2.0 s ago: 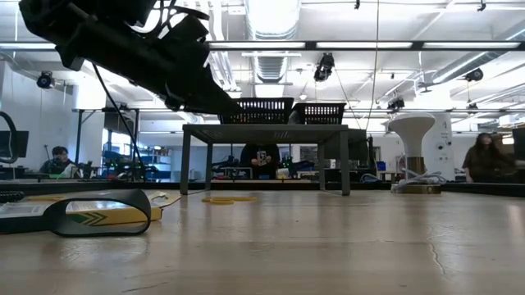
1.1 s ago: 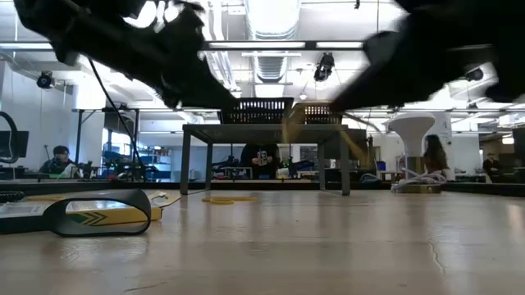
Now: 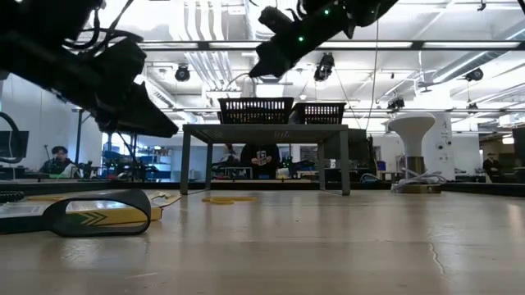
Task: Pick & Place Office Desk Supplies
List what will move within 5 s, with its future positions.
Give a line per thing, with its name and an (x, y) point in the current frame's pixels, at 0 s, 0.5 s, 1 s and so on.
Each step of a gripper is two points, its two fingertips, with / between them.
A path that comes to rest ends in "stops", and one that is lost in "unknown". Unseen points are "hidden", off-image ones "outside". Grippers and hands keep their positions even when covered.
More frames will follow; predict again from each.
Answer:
yellow rubber band: (241, 85) (250, 95) hidden hidden hidden hidden hidden hidden hidden hidden hidden
yellow rubber band: (228, 199) (228, 199) (228, 199) (228, 199) (228, 199) (229, 199) (230, 199) (232, 190) (238, 151) (244, 111) (247, 110)
robot's left gripper: (174, 134)/(178, 130) (171, 138)/(175, 134) (171, 136)/(175, 134) (171, 136)/(176, 134) (172, 135)/(177, 134) (186, 152)/(185, 153) (229, 191)/(232, 192) (231, 204)/(233, 204) (227, 177)/(227, 177) (253, 67)/(253, 67) (256, 50)/(256, 50)
robot's right gripper: (249, 75)/(249, 75) (257, 84)/(257, 84) (260, 70)/(265, 68) (289, 35)/(292, 39) (335, 104)/(335, 107) (311, 117)/(311, 123) (265, 157)/(267, 161) (260, 162)/(261, 165) stops

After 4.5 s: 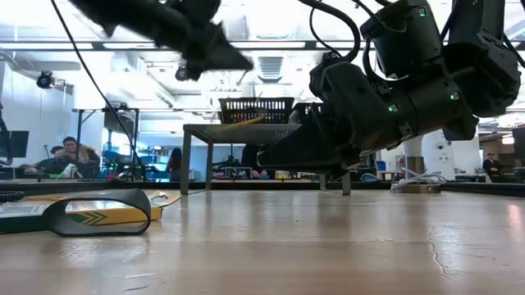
robot's left gripper: (253, 67)/(253, 67) (256, 50)/(256, 50) (253, 73)/(253, 73) (256, 90)/(256, 90) (255, 75)/(260, 72) (213, 32)/(211, 28) (74, 126)/(73, 123) (37, 145)/(46, 147) (22, 158)/(35, 162) outside/(6, 188) (19, 202)/(26, 207)

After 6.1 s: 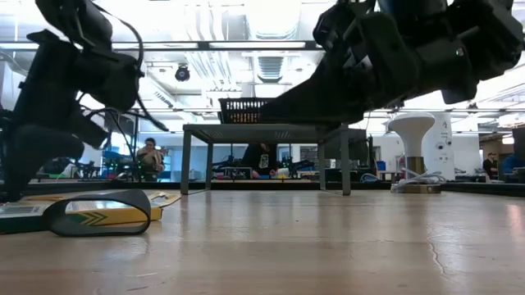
black coil keychain: (9, 197) hidden hidden (169, 82) (213, 19) (215, 19) (218, 33) (221, 45) (224, 59) (227, 69) (227, 67)
robot's left gripper: (11, 191)/(13, 195) (1, 205)/(5, 210) (45, 179)/(45, 179) (192, 71)/(192, 69) outside outside (214, 14)/(213, 13) (220, 29)/(219, 28) (223, 49)/(222, 48) (220, 60)/(219, 59) (220, 60)/(219, 59)
robot's right gripper: (261, 113)/(261, 115) (261, 115)/(261, 117) (267, 69)/(266, 72) (259, 68)/(259, 74) (231, 28)/(236, 44) (214, 31)/(219, 37) (214, 35)/(214, 43) (228, 57)/(227, 63) (232, 66)/(232, 78) (227, 79)/(229, 89) (226, 76)/(227, 79)

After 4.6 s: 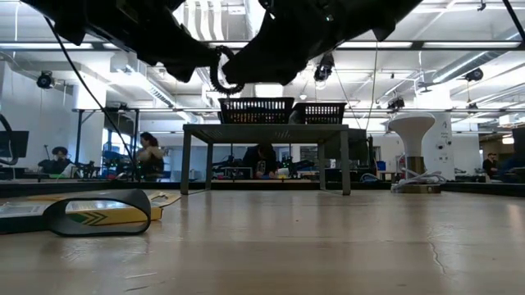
black coil keychain: (227, 71) (226, 66) (254, 66) (305, 55) (312, 87) hidden hidden hidden hidden hidden hidden
robot's left gripper: (219, 62)/(218, 61) (224, 53)/(222, 51) (215, 47)/(207, 36) (207, 72)/(200, 64) (211, 75)/(203, 67) (210, 75)/(203, 67) (210, 76)/(203, 67) (173, 117)/(164, 110) (148, 151)/(136, 139) (154, 188)/(141, 181) (160, 214)/(142, 210)
robot's right gripper: (225, 72)/(228, 81) (224, 79)/(224, 81) (255, 73)/(255, 73) (310, 63)/(311, 64) (312, 96)/(313, 96) (303, 105)/(308, 105) (304, 55)/(310, 58) (292, 48)/(293, 54) (276, 107)/(277, 109) (263, 97)/(265, 98) (264, 98)/(266, 100)

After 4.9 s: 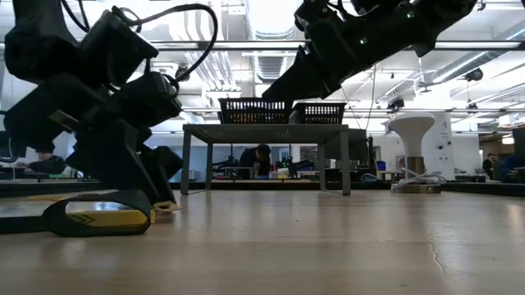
yellow and green crayon box: (83, 216) (78, 211) (114, 188) (150, 166) (183, 144) (204, 121) (225, 99) (235, 79) (242, 54) (253, 73) (253, 100)
robot's left gripper: (166, 215)/(146, 210) (154, 186)/(153, 185) (192, 113)/(192, 113) (195, 110)/(195, 110) (193, 88)/(187, 86) (218, 73)/(212, 65) (224, 94)/(225, 91) (224, 92)/(224, 91) (234, 33)/(234, 32) (245, 78)/(246, 79) (239, 102)/(239, 103)
robot's right gripper: (264, 98)/(266, 100) (264, 98)/(267, 101) (253, 112)/(258, 122) (188, 141)/(193, 157) (205, 142)/(206, 144) (240, 91)/(241, 92) (246, 84)/(247, 85) (248, 83)/(249, 84) (313, 79)/(313, 84) (301, 86)/(301, 90) (301, 94)/(301, 96)

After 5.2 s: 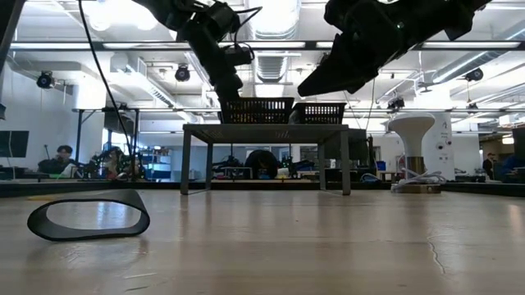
green coil keychain: hidden hidden hidden hidden hidden hidden hidden hidden (160, 109) (198, 90) (201, 88)
robot's left gripper: (239, 103)/(240, 105) (241, 103)/(242, 107) (244, 100)/(245, 105) (232, 54)/(235, 56) (163, 81)/(153, 77) outside outside (14, 202)/(12, 203) (179, 98)/(179, 97) (203, 81)/(203, 80) (205, 80)/(206, 80)
robot's right gripper: (300, 92)/(300, 94) (300, 92)/(300, 94) (300, 93)/(300, 94) (299, 92)/(300, 94) (263, 109)/(265, 110) (259, 104)/(260, 104) (273, 83)/(273, 84) (277, 94)/(277, 94) (275, 107)/(275, 108) (225, 76)/(233, 86) (197, 77)/(207, 84)

